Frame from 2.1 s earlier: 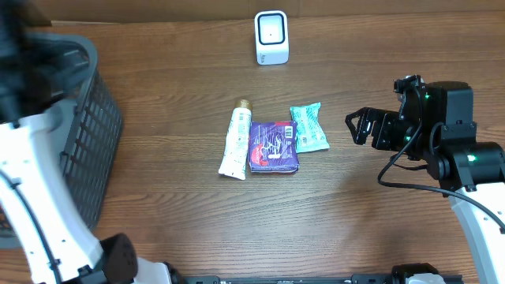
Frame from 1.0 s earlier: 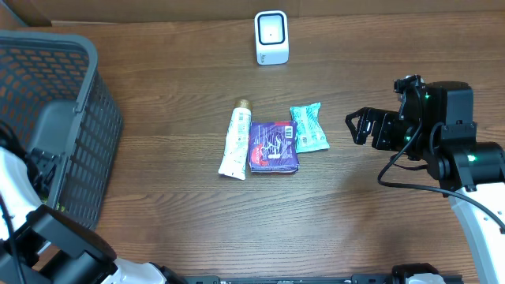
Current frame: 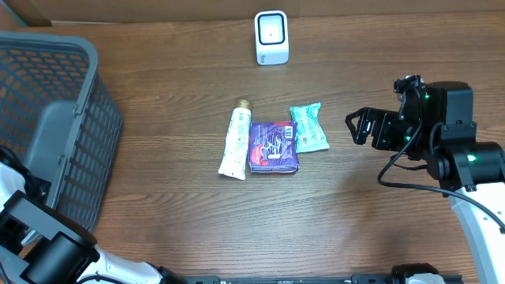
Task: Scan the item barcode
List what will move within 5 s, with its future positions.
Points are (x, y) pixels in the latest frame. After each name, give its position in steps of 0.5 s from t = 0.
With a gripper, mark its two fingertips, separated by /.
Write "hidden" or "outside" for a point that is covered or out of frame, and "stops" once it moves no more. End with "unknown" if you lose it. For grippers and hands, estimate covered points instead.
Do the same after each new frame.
green snack pouch: hidden hidden (51, 46) (141, 72) (190, 121) (205, 134) (209, 133) stops
left gripper: (36, 197)/(46, 202) (40, 128)/(51, 134) (45, 54)/(57, 60) (137, 66)/(151, 68) (187, 117)/(203, 115) (198, 124)/(214, 122) (199, 103)/(215, 103) (189, 84)/(200, 85) (179, 82)/(191, 79) (179, 79)/(193, 75) (182, 76)/(197, 73)

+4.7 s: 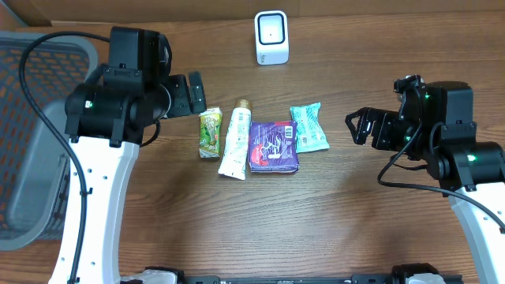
teal wipes packet: (309, 128) (309, 128) (309, 128) (309, 128) (309, 128) (309, 128) (309, 128) (308, 128) (333, 113) (364, 95) (380, 94)
right gripper: (346, 119)/(356, 141) (346, 119)/(356, 141) (346, 119)/(356, 141) (346, 118)/(356, 140) (339, 108)/(351, 133) (323, 119)/(336, 132) (315, 121)/(328, 131) (309, 124)/(319, 131) (336, 111)/(344, 121) (370, 94)/(377, 108) (389, 94)/(394, 110)

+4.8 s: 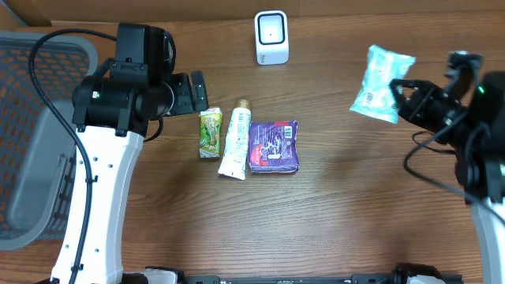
teal wipes packet: (383, 84) (376, 110) (370, 136) (369, 142) (368, 148) (367, 147) (364, 147) (371, 116) (368, 86) (349, 58) (322, 29)
right gripper: (391, 84)/(397, 101) (385, 110)/(390, 123) (379, 137)/(383, 144) (379, 136)/(387, 143) (380, 135)/(390, 142) (378, 144)/(390, 149) (372, 148)/(382, 153) (383, 118)/(391, 125) (380, 90)/(386, 99) (359, 63)/(359, 75) (324, 31)/(326, 39)

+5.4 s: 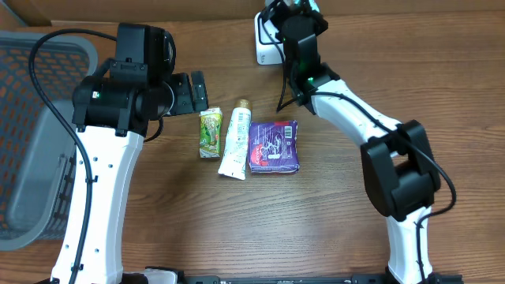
teal wipes packet: (300, 6) (291, 12) (283, 17) (278, 24) (292, 27) (343, 46) (385, 111) (396, 128) (405, 141) stops
right gripper: (297, 5)/(300, 11) (290, 9)/(292, 16) (284, 13)/(284, 21) (280, 18)/(279, 27) (293, 25)/(292, 33) (346, 50)/(349, 58) (386, 103)/(390, 111) (366, 103)/(377, 114) (320, 110)/(336, 120) (247, 143)/(260, 153) (241, 155)/(251, 164)

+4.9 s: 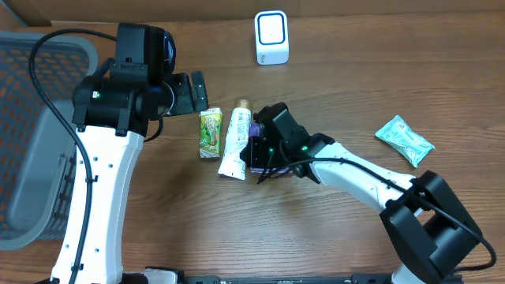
purple square pack: (273, 147) (274, 145) (290, 131) (297, 125) (296, 124) (300, 123) (313, 102) (327, 80) (308, 15) (303, 2) (293, 5)
right gripper: (241, 154)/(252, 162) (245, 160)/(250, 172) (300, 137)/(306, 148) (314, 126)/(330, 139) (306, 129)/(323, 140) (309, 130)/(322, 137) (323, 111)/(335, 122) (337, 92)/(343, 104) (303, 17)/(308, 24) (297, 2)/(300, 9) (297, 6)/(292, 15)

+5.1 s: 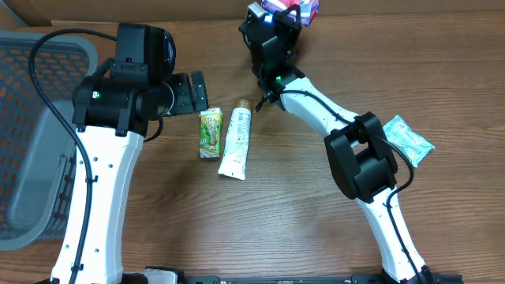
teal wipes packet: (405, 141) (405, 141) (405, 141) (405, 141) (405, 141) (405, 141) (441, 151) stops
purple square pack: (290, 6) (289, 3) (290, 4) (317, 2) (348, 69) (376, 122) (411, 131) stops
right gripper: (297, 7)/(290, 16) (296, 3)/(290, 13) (297, 4)/(290, 13) (318, 3)/(324, 11) (357, 93)/(362, 77) (384, 106)/(384, 126) (415, 133)/(431, 158) (376, 108)/(393, 124) (277, 109)/(289, 118) (244, 133)/(258, 140) (234, 146)/(248, 151)

